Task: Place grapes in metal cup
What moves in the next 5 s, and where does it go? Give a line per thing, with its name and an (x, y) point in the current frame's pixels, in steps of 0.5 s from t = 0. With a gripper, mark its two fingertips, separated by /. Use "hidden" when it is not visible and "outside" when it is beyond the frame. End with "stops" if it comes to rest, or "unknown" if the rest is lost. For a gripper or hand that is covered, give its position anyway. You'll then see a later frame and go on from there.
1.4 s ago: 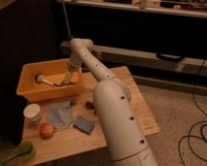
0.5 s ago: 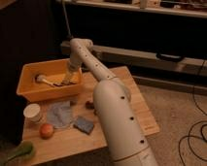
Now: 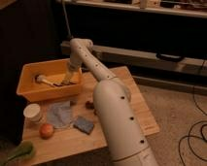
robot's right gripper: (65, 82)/(71, 70) (65, 82)/(71, 70) (65, 82)/(71, 70) (65, 82)/(71, 69) (62, 82)/(67, 65) (57, 87)/(62, 65) (60, 88)/(67, 67) (75, 96)/(85, 74) (78, 113)/(92, 90) (79, 115)/(93, 91) (79, 115)/(93, 91)

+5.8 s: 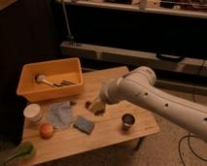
bunch of dark red grapes: (96, 108) (96, 108) (96, 108) (96, 108) (96, 108) (96, 108) (94, 108) (92, 108) (95, 102) (104, 93) (113, 88)
robot's right gripper: (90, 106)/(101, 83) (94, 106)/(104, 84) (92, 107)/(101, 85) (94, 111)/(102, 91) (95, 110)/(103, 91) (94, 116)/(103, 99) (93, 114)/(99, 104) (95, 110)/(96, 109) (97, 102)/(97, 101) (101, 91)/(102, 90) (122, 87)/(123, 86)

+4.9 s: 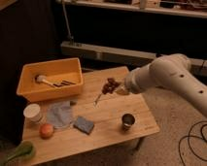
bunch of dark red grapes: (111, 86) (121, 96) (131, 106) (140, 115) (142, 115) (144, 115) (143, 115) (138, 113) (133, 113) (131, 113) (130, 114)
robot's right gripper: (117, 87)/(118, 85) (143, 95)/(144, 94) (154, 113)/(155, 111) (147, 116)/(148, 115) (150, 117)/(151, 116) (149, 116)/(150, 115) (148, 115)/(148, 113) (142, 112)/(142, 111) (139, 112)/(140, 111) (136, 112)/(136, 111) (134, 114)/(135, 113)

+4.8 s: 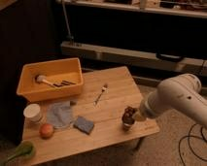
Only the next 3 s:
robot's right gripper: (135, 113)/(135, 112) (134, 115)/(135, 114) stops

